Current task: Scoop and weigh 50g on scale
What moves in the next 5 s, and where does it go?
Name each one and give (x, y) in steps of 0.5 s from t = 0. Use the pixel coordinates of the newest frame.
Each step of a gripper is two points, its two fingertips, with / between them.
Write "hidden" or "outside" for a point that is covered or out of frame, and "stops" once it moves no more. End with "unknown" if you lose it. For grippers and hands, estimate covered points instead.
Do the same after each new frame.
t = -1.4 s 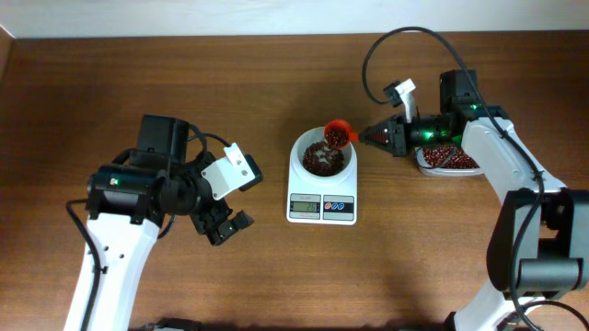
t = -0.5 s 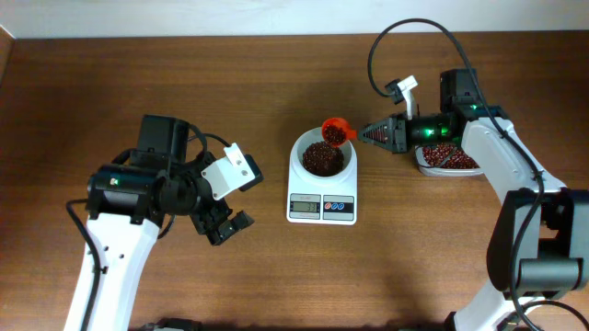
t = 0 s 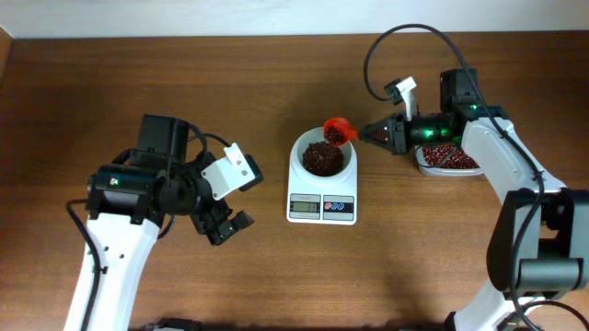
robot's right gripper: (360, 135)/(360, 135) (360, 132)/(360, 132) (360, 133)/(361, 133) (360, 130)/(360, 130) (353, 132)/(353, 132) (355, 137)/(355, 137) (356, 139)/(356, 139) (350, 145)/(350, 145) stops

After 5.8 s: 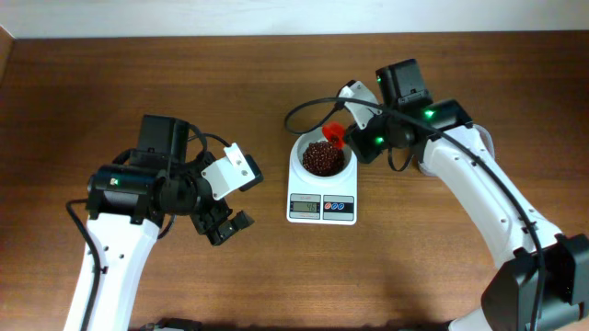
red measuring scoop: (342, 137) (390, 139) (438, 142) (478, 142) (460, 143) (466, 148) (442, 139) (394, 137) (354, 142) stops
robot's right gripper: (345, 139)/(345, 139) (341, 140)/(341, 140) (470, 129)/(471, 129) (483, 140)/(484, 140) (461, 144)/(461, 144) (453, 150)/(453, 150) (485, 140)/(485, 141) (384, 140)/(385, 140) (361, 139)/(361, 139) stops

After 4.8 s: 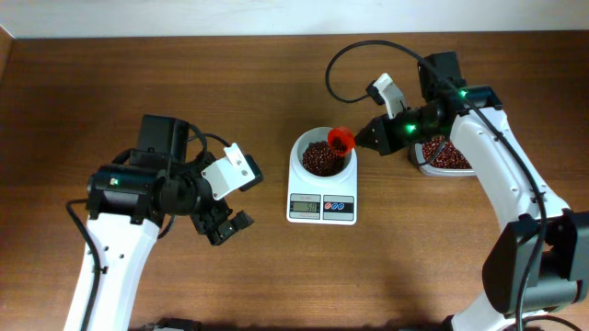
red measuring scoop: (354, 141) (365, 137) (428, 126) (477, 143) (495, 128) (488, 159) (477, 223) (444, 228) (421, 236) (418, 243) (418, 243)
robot's right gripper: (357, 140)/(357, 140) (355, 138)/(356, 138) (445, 126)/(445, 126) (471, 149)/(472, 149) (492, 135)/(493, 135) (492, 140)/(492, 140) (456, 226)/(456, 226) (422, 226)/(428, 233) (413, 227)/(440, 259) (413, 228)/(440, 260) (419, 217)/(449, 246)

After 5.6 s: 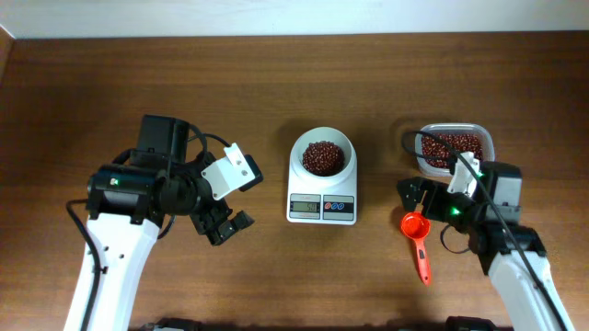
robot's right gripper: (400, 184)/(434, 192) (394, 193)/(434, 192) (421, 202)/(466, 207) (439, 209)/(487, 219) (449, 204)/(496, 219) (475, 194)/(524, 208) (474, 193)/(524, 205) (458, 189)/(502, 200) (447, 195)/(494, 204) stops

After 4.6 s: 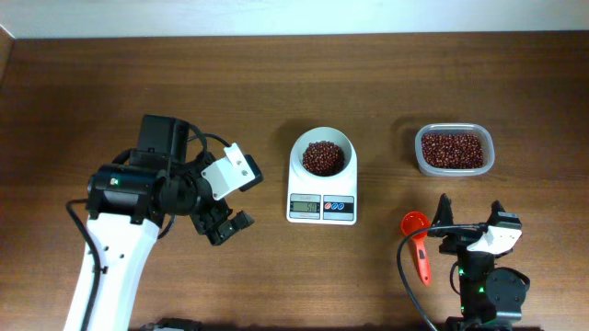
robot's left gripper: (228, 179)/(251, 222) (228, 179)/(251, 222) (224, 176)/(249, 223) (178, 174)/(229, 189) (177, 196)/(225, 203) stops

